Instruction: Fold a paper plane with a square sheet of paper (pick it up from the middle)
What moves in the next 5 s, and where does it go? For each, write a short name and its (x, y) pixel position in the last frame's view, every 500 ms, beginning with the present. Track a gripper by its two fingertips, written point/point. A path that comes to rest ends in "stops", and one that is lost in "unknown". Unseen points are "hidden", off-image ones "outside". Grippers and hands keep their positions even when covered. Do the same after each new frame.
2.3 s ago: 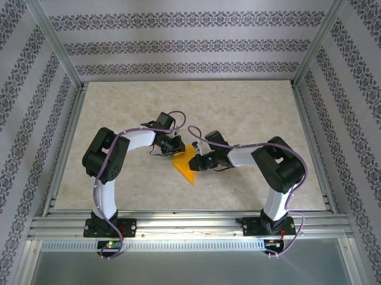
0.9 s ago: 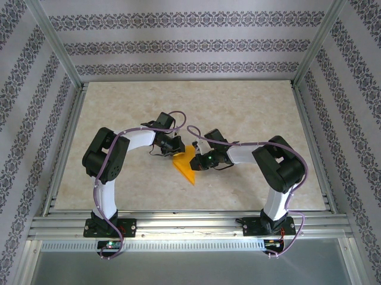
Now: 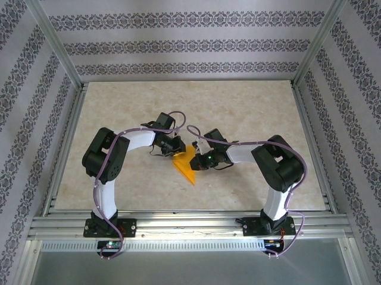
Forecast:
robot's left gripper: (182, 153)/(184, 152) (177, 141)/(181, 139) (180, 158)/(180, 158) (183, 163)/(183, 163) (183, 164)/(183, 164) (184, 165)/(184, 165) stops
robot's right gripper: (190, 168)/(190, 168) (190, 168)/(190, 168) (190, 168)/(190, 168) (190, 168)/(190, 168) (190, 168)/(190, 168) (190, 168)/(190, 168) (190, 168)/(190, 168) (189, 165)/(192, 165) (188, 166)/(188, 166) (185, 175)/(185, 175) (185, 176)/(185, 176)

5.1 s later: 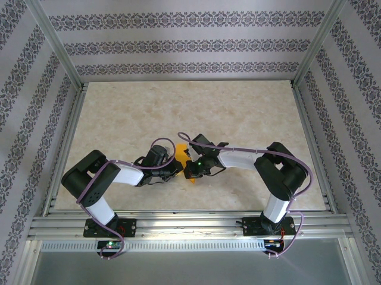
orange folded paper: (187, 160) (187, 160) (187, 160) (187, 161) (188, 161) (189, 162) (192, 166) stops
robot's left gripper: (183, 168)/(183, 168) (183, 169)/(183, 169) (183, 168)/(183, 168) (183, 168)/(183, 168) (183, 168)/(183, 168) (183, 168)/(183, 168) (183, 168)/(183, 168) (186, 158)/(186, 158) (189, 171)/(189, 171) stops
robot's right gripper: (186, 177)/(186, 177) (189, 180)/(189, 180) (191, 184)/(191, 184) (188, 176)/(189, 176) (186, 174)/(186, 174) (188, 178)/(188, 178) (192, 184)/(192, 184) (191, 183)/(191, 183) (192, 181)/(192, 181) (192, 179)/(192, 179) (192, 184)/(193, 184)

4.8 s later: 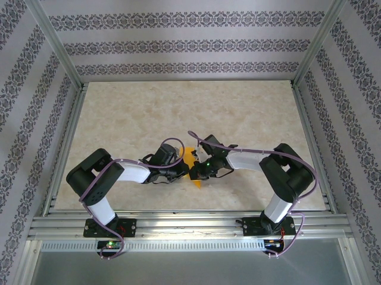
robot's left gripper: (189, 172)/(189, 172) (189, 172)/(189, 172) (189, 172)/(189, 172) (189, 172)/(189, 172) (190, 171)/(190, 171) (192, 171)/(192, 171) (184, 167)/(184, 167) (176, 157)/(176, 157) (189, 164)/(189, 164) (186, 167)/(186, 167) (186, 167)/(186, 167)
robot's right gripper: (190, 179)/(191, 179) (193, 186)/(194, 186) (197, 191)/(198, 191) (192, 180)/(193, 181) (193, 182)/(193, 182) (193, 181)/(193, 181) (193, 181)/(193, 181) (195, 181)/(195, 181) (196, 181)/(196, 181) (196, 179)/(197, 179) (190, 176)/(190, 176)

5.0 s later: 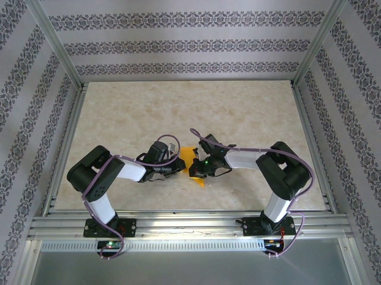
robot's left gripper: (186, 167)/(186, 167) (186, 167)/(186, 167) (183, 166)/(183, 166) (189, 175)/(189, 175) (188, 175)/(188, 175) (190, 174)/(190, 174) (190, 172)/(190, 172) (186, 164)/(189, 162) (174, 159)/(178, 156) (176, 159)/(178, 157) (176, 156)/(181, 152)
robot's right gripper: (190, 176)/(190, 176) (193, 183)/(193, 183) (193, 184)/(193, 184) (193, 184)/(193, 184) (195, 186)/(196, 186) (200, 191)/(201, 191) (207, 188)/(209, 189) (218, 157)/(222, 158) (200, 165)/(205, 166) (201, 166)/(201, 167) (200, 163)/(200, 163)

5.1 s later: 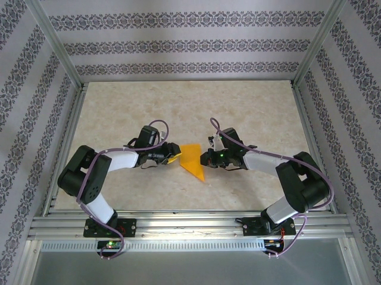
orange folded paper: (192, 160) (192, 160) (194, 159) (196, 159) (193, 159) (178, 154) (173, 154) (174, 154) (176, 155) stops
robot's left gripper: (177, 156)/(181, 153) (176, 158)/(182, 153) (180, 158)/(184, 154) (185, 152)/(186, 152) (182, 153)/(182, 153) (169, 147)/(169, 147) (168, 148)/(168, 148) (166, 150)/(168, 148) (167, 152)/(173, 146) (168, 151)/(170, 149) (169, 150)/(169, 150)
robot's right gripper: (199, 162)/(199, 162) (200, 161)/(200, 161) (200, 161)/(200, 161) (200, 162)/(200, 162) (201, 163)/(206, 165) (188, 169)/(195, 165) (178, 170)/(184, 165) (180, 166)/(182, 165) (185, 165)/(186, 164) (184, 167)/(186, 166) (187, 169)/(191, 166)

